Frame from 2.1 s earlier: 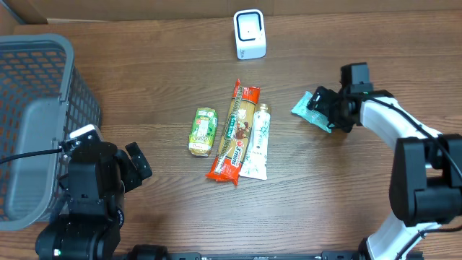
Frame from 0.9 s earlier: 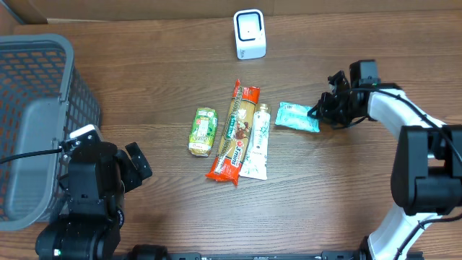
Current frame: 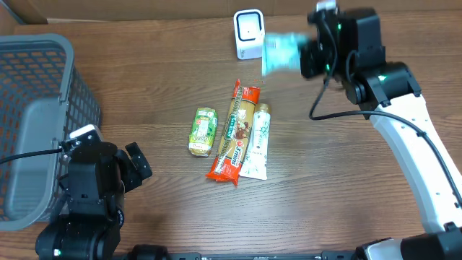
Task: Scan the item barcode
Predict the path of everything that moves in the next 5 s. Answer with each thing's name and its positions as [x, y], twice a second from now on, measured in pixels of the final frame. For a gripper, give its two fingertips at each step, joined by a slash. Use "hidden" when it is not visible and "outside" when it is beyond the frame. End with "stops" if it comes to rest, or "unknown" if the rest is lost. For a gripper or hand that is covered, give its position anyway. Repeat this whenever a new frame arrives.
teal wipes packet: [287, 53] hidden hidden hidden [255, 14] [256, 12] [257, 15] [291, 36] [342, 65] [369, 89] [397, 114]
robot's right gripper: [302, 42]/[302, 42] outside outside outside [253, 13]/[253, 13] [254, 10]/[254, 10] [255, 11]/[255, 11] [281, 14]/[281, 13] [371, 71]/[371, 71] [390, 123]/[390, 123] [412, 119]/[412, 119]

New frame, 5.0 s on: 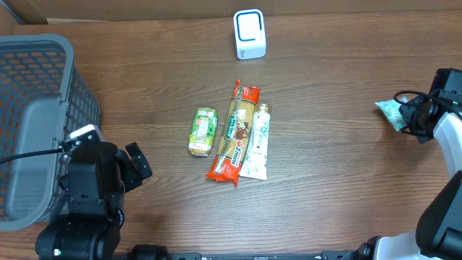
teal wipes packet: [397, 114] [405, 126] stops
white tube with gold cap: [258, 143] [258, 143] [258, 143] [259, 143] [260, 144] [264, 144] [276, 140] [288, 137] [290, 136] [297, 136] [305, 134]
robot's right gripper: [412, 119]/[412, 119] [395, 109]/[417, 135] [299, 96]/[325, 105] [255, 130]/[273, 134] [260, 137]/[264, 137] [259, 132]/[259, 132] [275, 133]/[275, 133] [301, 123]/[316, 126] [303, 109]/[303, 109] [283, 127]/[283, 127] [287, 134]/[287, 134]

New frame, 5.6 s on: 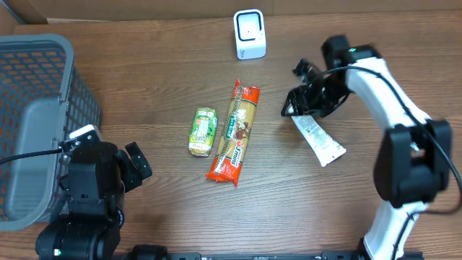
white tube with gold cap: [315, 133] [315, 133] [313, 133] [311, 118] [310, 93] [291, 65] [277, 65] [276, 41] [273, 11] [266, 10] [268, 11]
robot's right gripper: [283, 116]/[298, 115] [310, 128]/[329, 118] [307, 142]/[322, 133] [310, 138]/[311, 138] [309, 100]/[310, 100] [287, 77]/[288, 77] [271, 77]/[271, 77] [286, 32]/[287, 32] [269, 2]/[270, 1] [272, 10]/[273, 9] [278, 16]/[278, 15]

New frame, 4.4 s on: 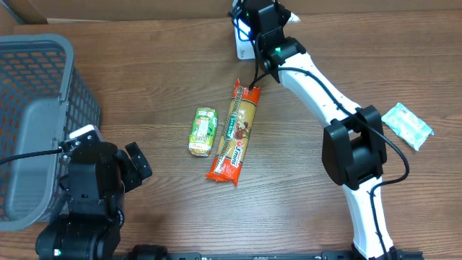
teal wipes packet: [407, 126] [407, 126] [407, 126] [407, 126] [407, 126] [407, 126] [407, 126] [407, 126] [411, 133] [414, 138] [414, 138]
white tube with gold cap: [266, 10] [268, 11] [269, 13] [270, 16] [282, 19] [333, 40] [385, 62] [400, 91] [396, 109] stops
robot's right gripper: [271, 8]/[272, 7] [278, 16]/[278, 15] [278, 16]/[278, 15] [279, 21]/[279, 20] [281, 19]/[281, 18] [270, 42]/[270, 41] [400, 52]/[400, 53] [400, 89]/[401, 89] [389, 102]/[399, 115] [344, 52]/[363, 65] [229, 112]/[253, 111]

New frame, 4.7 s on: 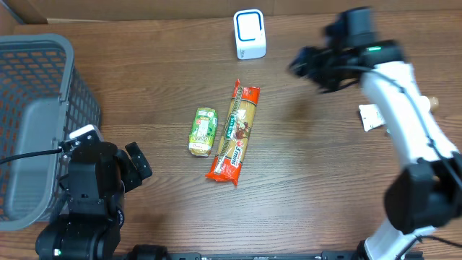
orange spaghetti pack: [235, 133] [235, 133] [236, 134] [248, 134] [241, 133] [247, 132] [271, 131] [276, 131] [276, 131] [275, 131] [289, 127]
robot's right gripper: [285, 72]/[305, 79] [218, 126]/[244, 120] [225, 128]/[245, 122] [244, 124]/[246, 123] [238, 127]/[238, 127] [248, 125]/[248, 125] [291, 113]/[301, 116] [283, 111]/[299, 114] [273, 131]/[291, 133] [277, 133]/[279, 133] [288, 130]/[291, 130]

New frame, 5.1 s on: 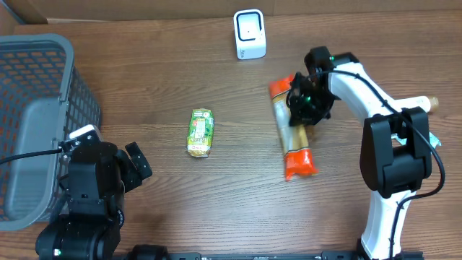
orange spaghetti pack: [292, 126] [282, 125] [279, 131] [280, 130] [283, 127] [277, 94] [271, 65] [270, 47] [275, 25] [278, 21] [272, 22]
robot's right gripper: [295, 125]/[298, 125] [285, 127]/[289, 126] [270, 137]/[296, 126] [273, 147]/[299, 140] [283, 143]/[287, 142] [275, 105]/[279, 104] [265, 89]/[268, 88] [264, 53]/[268, 51] [273, 16]/[278, 15] [290, 23]/[292, 20] [286, 24]/[289, 21]

